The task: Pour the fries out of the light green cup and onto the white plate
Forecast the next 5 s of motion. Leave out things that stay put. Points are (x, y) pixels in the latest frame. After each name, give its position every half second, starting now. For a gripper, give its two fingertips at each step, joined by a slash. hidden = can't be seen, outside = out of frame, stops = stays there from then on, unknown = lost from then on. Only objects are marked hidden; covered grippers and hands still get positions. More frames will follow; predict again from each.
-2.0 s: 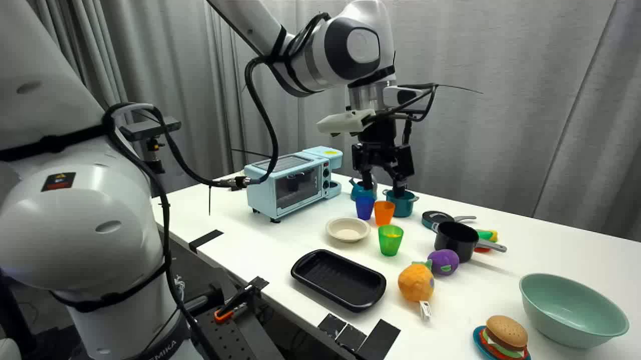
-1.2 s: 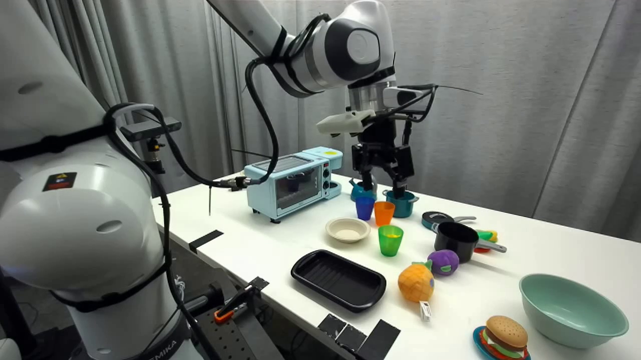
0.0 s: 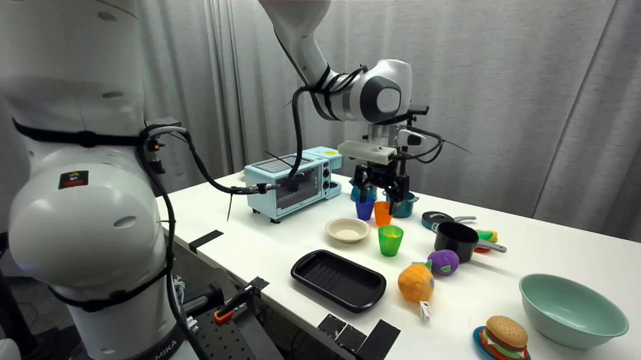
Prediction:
gripper: (392, 213)/(365, 203) (373, 210)/(346, 202) (372, 210)/(346, 202) (378, 213)/(351, 205) (403, 218)/(376, 211) (405, 226)/(377, 219) (397, 220)/(370, 215) (414, 219)/(386, 217) (430, 229)/(402, 228) (423, 237)/(394, 234) (410, 238)/(388, 235)

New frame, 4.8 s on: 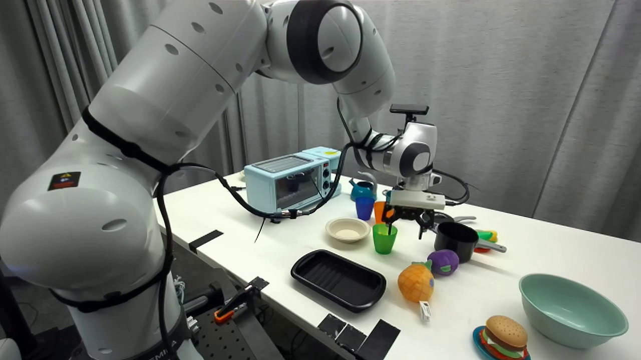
gripper: (419, 238)/(391, 234) (398, 239)/(386, 237) (393, 236)/(390, 235) (392, 235)/(391, 235) (396, 233)/(395, 233) stops

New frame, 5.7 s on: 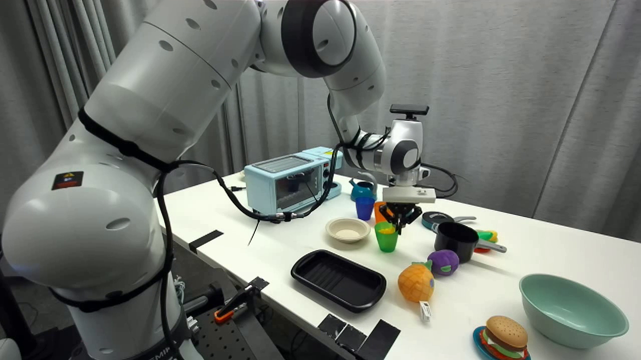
light green cup: (387, 237) (387, 237) (390, 236) (394, 234) (404, 226) (393, 210) (361, 190) (361, 190) (368, 190) stops
yellow toy fry: (388, 231) (388, 231) (391, 230) (395, 228) (405, 219) (394, 204) (362, 185) stops
yellow toy fry: (387, 232) (387, 232) (390, 231) (394, 229) (404, 220) (393, 205) (361, 186) stops
yellow toy fry: (389, 232) (389, 232) (393, 230) (396, 229) (407, 219) (397, 203) (364, 184) stops
yellow toy fry: (387, 233) (387, 233) (390, 232) (394, 230) (404, 221) (393, 206) (361, 187) stops
gripper: (399, 233)/(398, 233) (400, 233)/(398, 233) (400, 233)/(399, 233) (401, 232)/(400, 232) (420, 221)/(419, 221) (410, 203)/(409, 203) (370, 184)/(369, 184) (372, 184)/(372, 184) (380, 182)/(379, 182) (373, 180)/(372, 181) (371, 181)/(370, 182)

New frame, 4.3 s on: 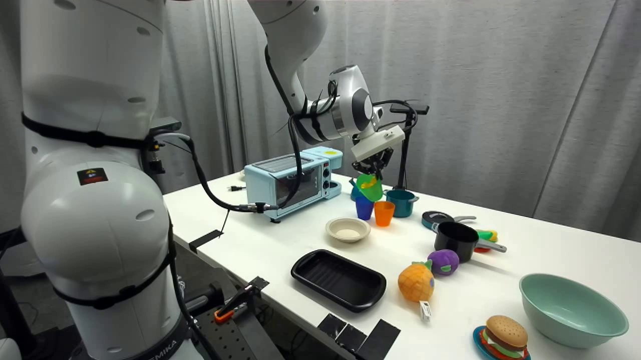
light green cup: (370, 188) (367, 188) (364, 187) (363, 187) (364, 187) (362, 190) (360, 196) (354, 198) (358, 201) (363, 203) (366, 202)
yellow toy fry: (369, 184) (366, 184) (363, 184) (361, 184) (362, 184) (358, 187) (356, 195) (349, 197) (353, 200) (357, 203) (360, 202)
yellow toy fry: (368, 185) (365, 185) (362, 185) (360, 185) (361, 185) (358, 188) (356, 196) (349, 198) (353, 201) (357, 204) (360, 203)
yellow toy fry: (372, 183) (369, 183) (366, 183) (364, 183) (364, 183) (360, 187) (357, 194) (351, 197) (355, 200) (359, 203) (362, 202)
yellow toy fry: (369, 185) (366, 185) (363, 185) (361, 185) (362, 185) (359, 189) (357, 196) (351, 198) (355, 201) (359, 204) (362, 203)
gripper: (379, 179)/(378, 179) (371, 181)/(370, 182) (371, 181)/(370, 182) (368, 175)/(368, 176) (371, 175)/(370, 176) (365, 179)/(365, 179) (361, 185)/(361, 186) (353, 187)/(353, 188) (355, 189)/(355, 190) (362, 195)/(362, 196) (361, 191)/(361, 192)

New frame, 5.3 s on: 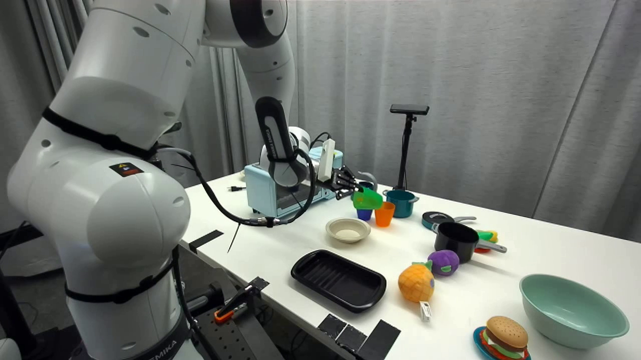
light green cup: (368, 199) (367, 196) (362, 192) (363, 190) (364, 188) (366, 184) (367, 179) (374, 176) (374, 177) (369, 176) (366, 172)
yellow toy fry: (362, 199) (361, 197) (357, 193) (357, 192) (352, 196) (321, 218) (309, 216) stops
yellow toy fry: (362, 200) (361, 198) (357, 194) (357, 192) (353, 199) (320, 239) (286, 258) stops
yellow toy fry: (364, 199) (363, 197) (358, 193) (358, 191) (358, 191) (349, 205) (324, 239) (290, 268) stops
yellow toy fry: (364, 200) (363, 198) (358, 194) (358, 192) (355, 199) (336, 232) stops
gripper: (363, 188)/(363, 189) (361, 186)/(361, 187) (354, 182)/(354, 183) (353, 178)/(353, 179) (355, 178)/(355, 179) (356, 177)/(356, 178) (357, 171)/(357, 172) (364, 168)/(364, 168) (363, 170)/(364, 170) (358, 169)/(359, 170) (354, 165)/(355, 165)

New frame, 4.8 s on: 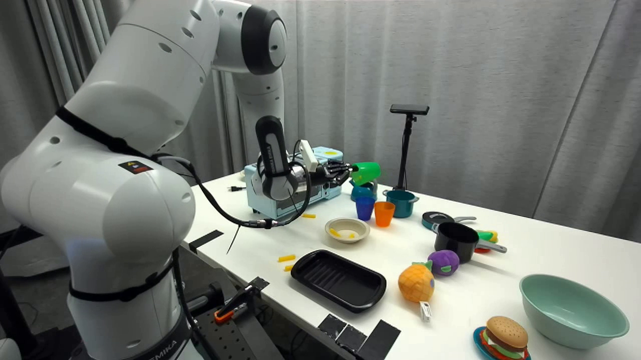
light green cup: (366, 173) (366, 169) (368, 168) (371, 167) (383, 156) (396, 156) (393, 176) (389, 197) (384, 214) (375, 217) (379, 216)
gripper: (355, 166)/(356, 167) (355, 164)/(355, 164) (356, 163)/(356, 164) (361, 162)/(361, 162) (373, 148)/(373, 148) (390, 143)/(390, 144) (403, 164)/(403, 165) (399, 187)/(398, 187) (396, 209)/(395, 209) (387, 216)/(386, 215) (390, 213)/(389, 213)

